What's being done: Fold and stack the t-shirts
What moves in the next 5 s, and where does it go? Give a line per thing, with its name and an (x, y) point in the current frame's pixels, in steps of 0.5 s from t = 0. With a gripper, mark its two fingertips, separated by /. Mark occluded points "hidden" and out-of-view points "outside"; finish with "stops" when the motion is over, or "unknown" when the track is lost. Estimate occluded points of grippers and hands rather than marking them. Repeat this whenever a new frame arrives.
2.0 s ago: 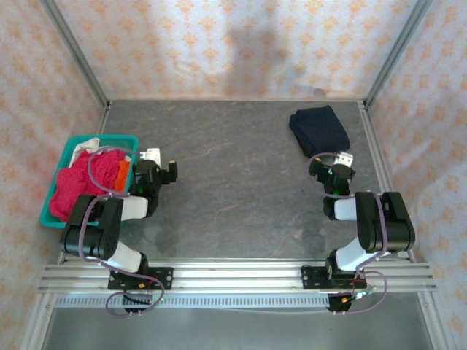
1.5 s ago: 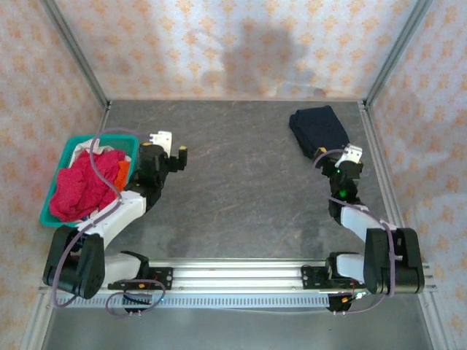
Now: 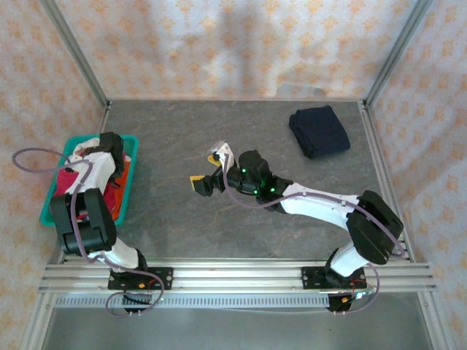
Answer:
red t-shirt: (85, 182) (85, 182) (84, 181) (82, 180) (81, 170) (115, 156) (166, 162) (202, 179) (203, 180) (211, 176) (226, 173)
robot's left gripper: (77, 199)/(89, 180) (76, 202)/(82, 186) (103, 208)/(107, 193) (94, 186)/(94, 185) (80, 150)/(80, 150) (109, 80)/(109, 80) (216, 69)/(216, 69) (223, 98)/(255, 97) (143, 155)/(172, 144) (146, 184)/(171, 173) (169, 191)/(185, 181)
robot's right gripper: (192, 178)/(208, 160) (194, 180)/(210, 162) (196, 182)/(212, 164) (197, 182)/(213, 165) (196, 184)/(213, 168) (196, 183)/(213, 168) (204, 186)/(223, 171) (217, 168)/(237, 161) (227, 161)/(250, 159) (259, 161)/(259, 161) (265, 153)/(286, 157)

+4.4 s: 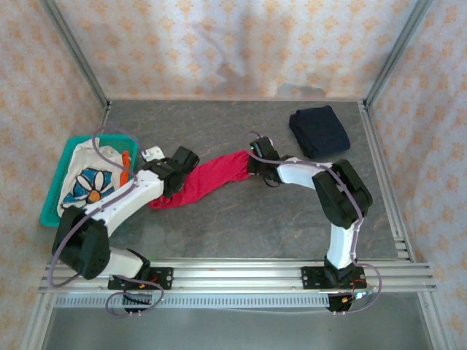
red t-shirt: (205, 178) (224, 173) (229, 172) (230, 171) (230, 171) (230, 171) (230, 171) (230, 171) (230, 171) (233, 167) (237, 133)
folded navy t-shirt: (320, 131) (320, 131) (321, 129) (328, 124) (339, 122) stops
robot's left gripper: (142, 182)/(167, 171) (164, 191)/(183, 180) (181, 187)/(182, 186) (181, 187)/(182, 187) (180, 187)/(182, 186) (166, 180)/(184, 169) (177, 190)/(189, 183) (184, 190)/(184, 190) (184, 190)/(184, 190) (177, 174)/(178, 174) (131, 127)/(131, 127)
robot's right gripper: (255, 164)/(255, 164) (266, 155)/(279, 158) (290, 132)/(306, 137) (299, 119)/(312, 128) (305, 116)/(321, 126) (278, 136)/(297, 142) (277, 150)/(296, 155) (281, 150)/(293, 154) (279, 152)/(284, 155) (291, 132)/(291, 132) (331, 102)/(332, 102)

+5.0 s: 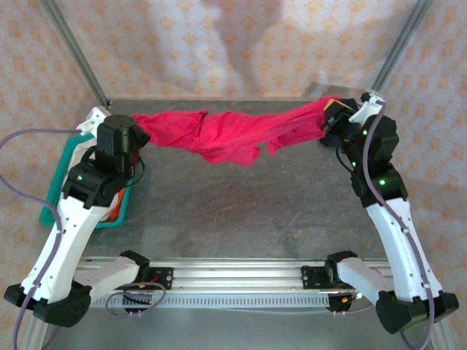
red t-shirt: (237, 133) (231, 145) (225, 157) (221, 164) (221, 164) (221, 164) (221, 164) (221, 165) (222, 168) stops
robot's left gripper: (130, 127)/(131, 126) (144, 125)/(144, 125) (142, 133)/(143, 132) (151, 165)/(173, 152) (181, 160)/(196, 154) (189, 162)/(193, 161) (180, 158)/(180, 157) (159, 174)/(160, 173) (152, 203)/(152, 203) stops
robot's right gripper: (332, 102)/(332, 102) (304, 105)/(304, 105) (299, 117)/(302, 118) (285, 146)/(302, 151) (278, 148)/(295, 152) (281, 148)/(298, 152) (290, 150)/(307, 156) (285, 148)/(302, 154) (247, 130)/(263, 132) (248, 136)/(250, 136) (269, 133)/(269, 133)

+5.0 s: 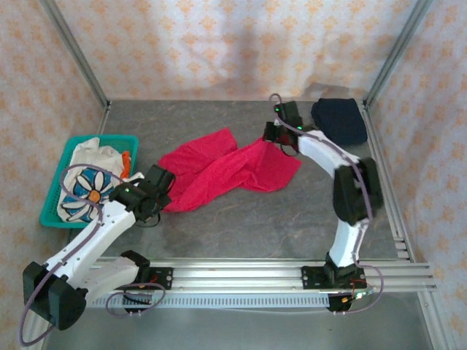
red t-shirt: (222, 170) (221, 179) (226, 186) (226, 185) (225, 184) (228, 189) (233, 194) stops
robot's right gripper: (269, 133)/(269, 133) (305, 187)/(305, 187) (295, 193)/(313, 198) (279, 185)/(289, 187) (289, 172)/(289, 172) (284, 215)/(289, 215) (281, 215)/(294, 218) (288, 226)/(296, 228) (285, 228)/(292, 230) (290, 229)/(291, 229) (293, 211)/(293, 211)

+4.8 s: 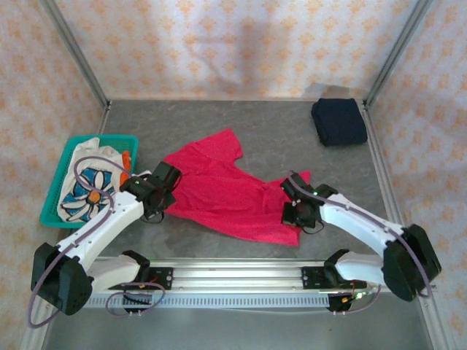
red t-shirt: (233, 192) (231, 190) (231, 193) (231, 193) (231, 193) (231, 193) (231, 193) (232, 188) (239, 164) (280, 169) (294, 188)
robot's left gripper: (158, 204)/(158, 203) (158, 203)/(158, 203) (158, 204)/(158, 204) (158, 204)/(158, 204) (159, 204)/(159, 204) (158, 204)/(159, 203) (158, 203)/(158, 203) (158, 203)/(158, 203) (137, 148)/(138, 148) (113, 122)/(113, 122) (201, 139)/(216, 135)
robot's right gripper: (291, 222)/(291, 222) (295, 219)/(297, 220) (280, 233)/(280, 233) (277, 228)/(277, 228) (267, 224)/(279, 226) (269, 224)/(278, 226) (274, 228)/(280, 229) (278, 222)/(278, 222) (316, 149)/(316, 149) (348, 115)/(348, 115) (321, 133)/(321, 133)

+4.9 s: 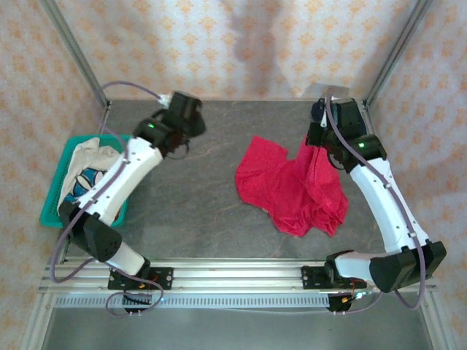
red t-shirt: (293, 188) (296, 187) (296, 187) (295, 187) (273, 183) (251, 178) (259, 176) stops
robot's left gripper: (181, 127)/(196, 121) (260, 178)/(276, 180) (257, 209)/(273, 205) (265, 213)/(275, 209) (237, 188)/(237, 188) (186, 181)/(186, 181) (180, 176)/(181, 176) (180, 172)/(201, 166) (226, 186)/(242, 183) (222, 203)/(237, 199) (233, 205)/(235, 205)
robot's right gripper: (317, 129)/(317, 129) (345, 141)/(345, 141) (345, 144)/(345, 144) (342, 144)/(342, 144) (334, 147)/(334, 147) (340, 151)/(340, 151) (348, 147)/(348, 147) (330, 158)/(330, 158) stops

